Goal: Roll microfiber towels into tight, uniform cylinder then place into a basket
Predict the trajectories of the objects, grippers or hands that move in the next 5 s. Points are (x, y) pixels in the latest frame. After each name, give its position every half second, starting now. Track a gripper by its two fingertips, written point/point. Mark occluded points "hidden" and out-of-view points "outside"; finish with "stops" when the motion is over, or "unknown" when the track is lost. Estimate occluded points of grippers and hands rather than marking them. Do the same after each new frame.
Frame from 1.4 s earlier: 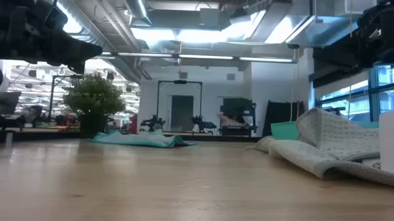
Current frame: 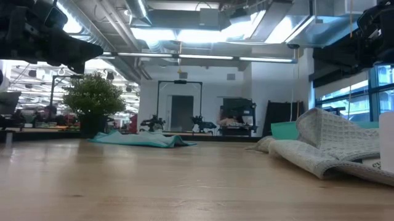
robot's left gripper: (103, 52)/(101, 50) (103, 52)/(101, 50) (103, 52)/(101, 50) (102, 13)/(100, 10) (118, 2)/outside (142, 19)/(143, 17) (153, 33)/(154, 32) (184, 63)/(184, 63) (209, 77)/(208, 76) (237, 102)/(236, 102) (263, 125)/(262, 125)
robot's right gripper: (312, 55)/(312, 55) (312, 55)/(312, 55) (312, 54)/(312, 55) (312, 54)/(312, 55) (312, 54)/(312, 55) (312, 54)/(312, 54) (312, 54)/(312, 54) (312, 50)/(312, 50) (313, 46)/(312, 47) stops

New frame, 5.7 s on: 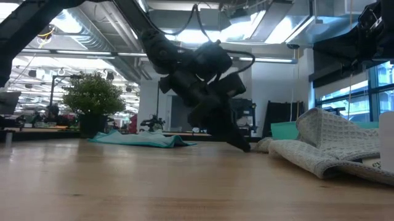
gray waffle-weave towel: (336, 148) (336, 148) (336, 148) (336, 148) (335, 148) (334, 147) (333, 147) (278, 137) (241, 134) stops
robot's left gripper: (250, 147)/(249, 148) (250, 148)/(250, 149) (254, 125)/(253, 125) (253, 128)/(252, 129) (260, 138)/(259, 139) (263, 143)/(262, 144) (253, 141)/(253, 141) (221, 75)/(221, 75) (194, 75)/(194, 75) stops
robot's right gripper: (313, 46)/(312, 47) (313, 46)/(312, 47) (313, 46)/(312, 46) (313, 40)/(313, 41) (313, 40)/(313, 41) (313, 40)/(313, 41) (313, 40)/(313, 41) (313, 28)/(313, 28) (297, 43)/(296, 43) (277, 62)/(276, 62) (269, 90)/(264, 90)

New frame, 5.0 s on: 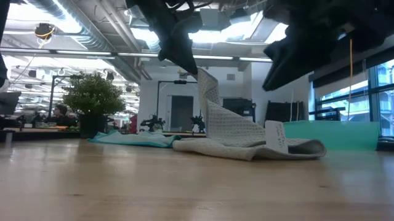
gray waffle-weave towel: (241, 134) (241, 134) (241, 134) (242, 134) (241, 131) (225, 112) (215, 98) (217, 91) (217, 88) (218, 100) (227, 115)
robot's left gripper: (196, 74)/(196, 74) (196, 74)/(196, 74) (196, 74)/(196, 74) (195, 74)/(195, 74) (193, 75)/(193, 75) (164, 58)/(164, 58) (165, 26)/(165, 26) (172, 11)/(172, 11) (148, 22)/(148, 22) (120, 51)/(120, 51) (151, 65)/(151, 65)
robot's right gripper: (269, 90)/(264, 90) (249, 139)/(243, 135) (255, 145)/(248, 138) (253, 147)/(247, 140) (253, 137)/(253, 136) (247, 65)/(247, 65) (258, 28)/(258, 28) (253, 13)/(253, 13) (262, 32)/(262, 32) (280, 50)/(280, 50) (296, 80)/(296, 80)

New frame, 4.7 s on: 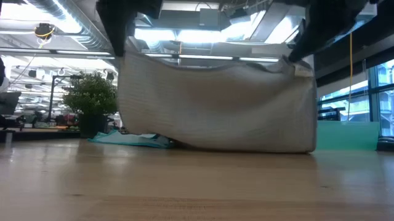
gray waffle-weave towel: (219, 104) (231, 122) (239, 133) (240, 135) (240, 136) (235, 144) (235, 144) (234, 144) (230, 145) (228, 146) (219, 146)
teal-edged towel: (134, 139) (134, 139) (134, 139) (134, 139) (134, 139) (134, 139) (134, 139) (131, 139) (122, 140) stops
robot's left gripper: (120, 57)/(120, 57) (166, 78)/(166, 78) (173, 109)/(173, 109) (179, 119)/(179, 119) (175, 119)/(176, 120) (163, 112)/(165, 113) (178, 110)/(180, 109) (181, 146)/(182, 146) (179, 142)/(178, 140) (178, 137)/(179, 136) (169, 149)/(169, 147)
robot's right gripper: (291, 62)/(291, 62) (298, 95)/(298, 95) (294, 103)/(294, 103) (294, 106)/(294, 106) (293, 108)/(294, 108) (277, 99)/(281, 100) (288, 128)/(291, 131) (306, 149)/(309, 150) (296, 144)/(298, 144) (287, 142)/(285, 143) (274, 148)/(275, 147)

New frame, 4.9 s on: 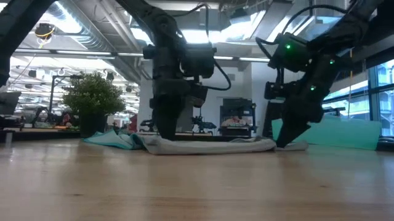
gray waffle-weave towel: (220, 146) (215, 147) (209, 149) (203, 150) (188, 151) (187, 151) (185, 151) (185, 144) (198, 139) (212, 139) (216, 141)
robot's left gripper: (168, 148)/(169, 147) (180, 133)/(180, 131) (159, 149)/(159, 149) (147, 157)/(146, 156) (170, 99)/(170, 97) (171, 86)/(172, 83) (168, 86)/(169, 84) (160, 89)/(160, 87) (151, 77)/(152, 76) (151, 72)/(151, 71) (151, 73)/(151, 71)
robot's right gripper: (279, 151)/(279, 149) (259, 130)/(259, 132) (268, 143)/(265, 144) (254, 149)/(254, 149) (280, 101)/(268, 104) (279, 117)/(263, 117) (269, 164)/(254, 158) (241, 136)/(241, 136) (225, 110)/(225, 110) (230, 121)/(230, 121) (240, 132)/(240, 132)

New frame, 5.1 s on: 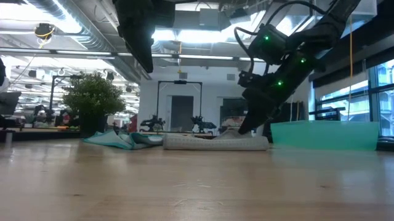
gray waffle-weave towel: (217, 142) (216, 142) (215, 144) (219, 146) (223, 147) (224, 147) (224, 147) (223, 145) (220, 137) (217, 131) (217, 131)
robot's left gripper: (151, 73)/(151, 71) (151, 73)/(151, 71) (153, 72)/(153, 70) (153, 72)/(153, 70) (151, 71)/(151, 69) (152, 70)/(152, 68) (146, 59)/(144, 54) (149, 61)/(146, 57) (158, 86)/(154, 84) (176, 106)/(173, 105) (189, 113)/(188, 111)
robot's right gripper: (240, 132)/(241, 132) (229, 113)/(230, 114) (252, 153)/(247, 154) (274, 161)/(264, 162) (273, 134)/(262, 135) (293, 162)/(280, 159) (277, 157)/(276, 157) (279, 144)/(279, 145) (259, 113)/(259, 113) (252, 107)/(252, 107) (250, 107)/(250, 108)

